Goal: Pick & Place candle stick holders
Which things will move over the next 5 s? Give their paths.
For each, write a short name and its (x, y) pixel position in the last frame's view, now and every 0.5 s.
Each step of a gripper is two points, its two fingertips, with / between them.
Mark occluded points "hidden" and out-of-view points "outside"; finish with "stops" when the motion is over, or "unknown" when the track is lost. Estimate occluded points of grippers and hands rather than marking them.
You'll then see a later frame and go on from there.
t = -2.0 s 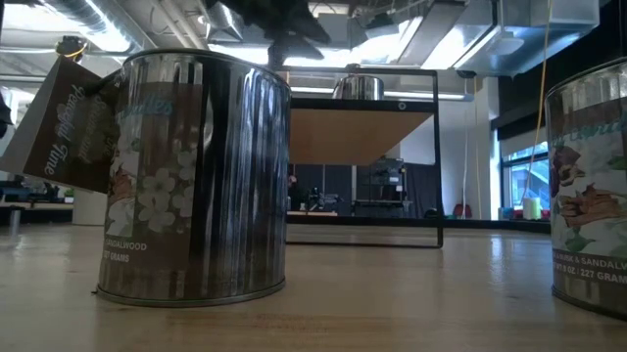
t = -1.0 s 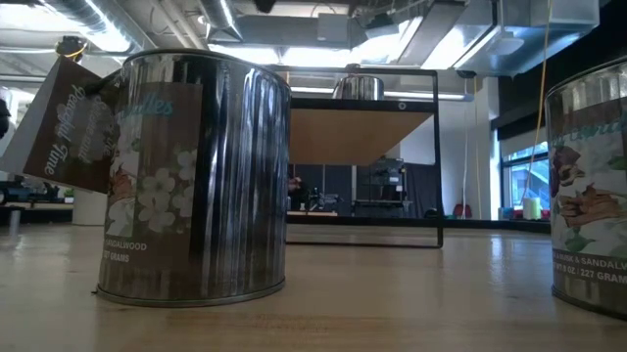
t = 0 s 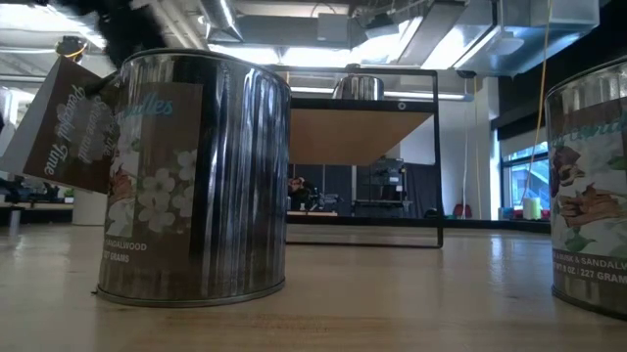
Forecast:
robot's left gripper: (158, 25)/outside (20, 103)/outside outside outside outside outside outside outside outside outside outside

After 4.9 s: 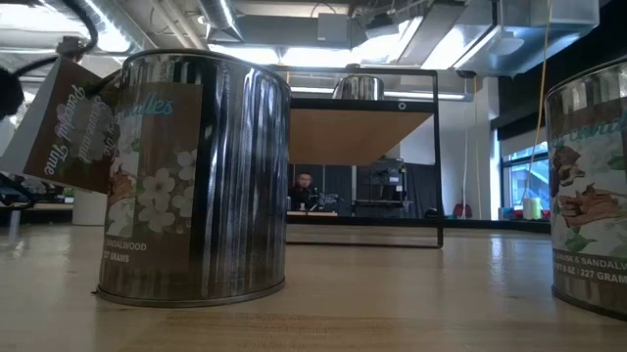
gold candlestick holder: hidden (103, 10) hidden hidden hidden (399, 26) (400, 44) (396, 52) (385, 52) (380, 54) (379, 54)
robot's left gripper: outside (21, 27)/(21, 24) outside outside outside outside (414, 14)/(415, 13) (405, 21)/(406, 20) (401, 28)/(402, 27) (393, 42)/(394, 41) (390, 45)/(393, 44)

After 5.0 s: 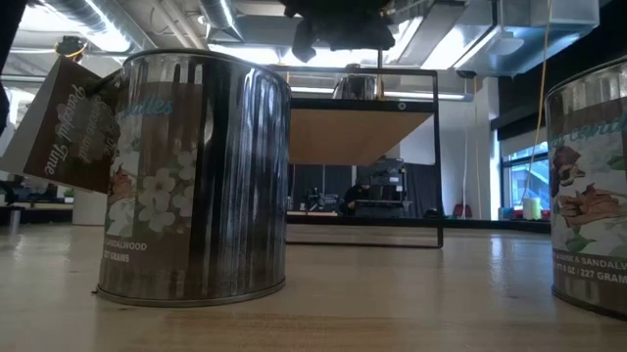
robot's left gripper: (390, 45)/(393, 44) (389, 49)/(392, 47) (396, 45)/(401, 42) (381, 53)/(390, 49) (369, 52)/(377, 45) (307, 91)/(310, 90) (341, 91)/(341, 91) (348, 105)/(348, 105) (342, 94)/(342, 94) (296, 18)/(296, 18) outside

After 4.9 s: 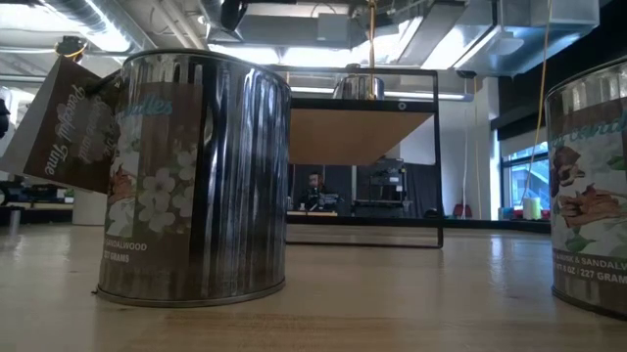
silver candle tin with floral label: (602, 188) (602, 188) (602, 188) (602, 188) (602, 188) (602, 188) (602, 188) (602, 188) (602, 188) (608, 189) (616, 189)

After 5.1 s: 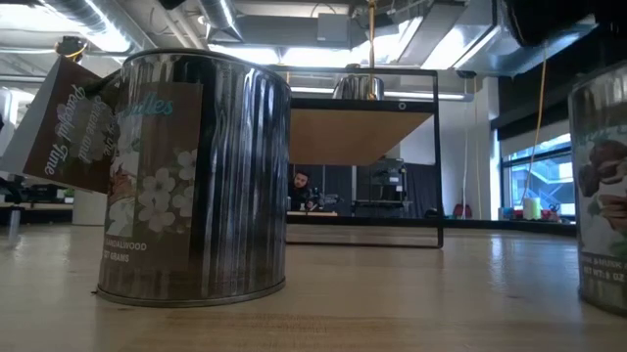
silver candle tin with brown tag: (195, 178) (195, 178) (195, 178) (195, 178) (195, 178) (195, 178) (185, 179) (133, 183) (122, 184) stops
silver candle tin with floral label: (615, 189) (613, 187) (613, 187) (613, 187) (613, 187) (612, 187) (609, 186) (605, 185) (586, 183) (563, 181) (509, 182)
robot's left gripper: outside outside outside outside outside outside (272, 65)/(272, 65) (143, 141)/(143, 141) outside (375, 25)/(375, 24) (419, 114)/(419, 114)
robot's right gripper: outside outside outside outside outside outside outside outside outside outside/(598, 195) (619, 155)/(522, 182)

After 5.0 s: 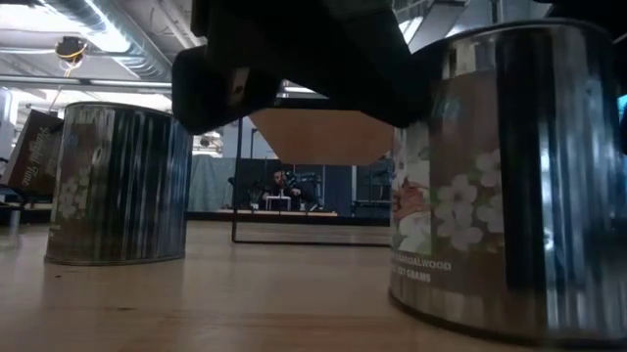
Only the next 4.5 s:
silver candle tin with brown tag: (121, 184) (121, 184) (108, 184) (99, 184) (87, 185) (81, 185) stops
silver candle tin with floral label: (509, 182) (427, 187) (415, 187) stops
robot's left gripper: (419, 114)/(419, 114) (382, 162)/(382, 162) (352, 174)/(352, 174) (341, 173)/(342, 173) (294, 196)/(294, 196) outside outside outside (314, 21)/outside (287, 92)/(311, 28)
robot's right gripper: (619, 155)/(522, 182) (511, 140)/(457, 172) (484, 115)/(444, 161) (501, 115)/(450, 166) (519, 106)/(446, 161) (555, 103)/(460, 161) (559, 116)/(463, 166) (579, 137)/(475, 175) (539, 135)/(462, 165) (601, 169)/(496, 182)

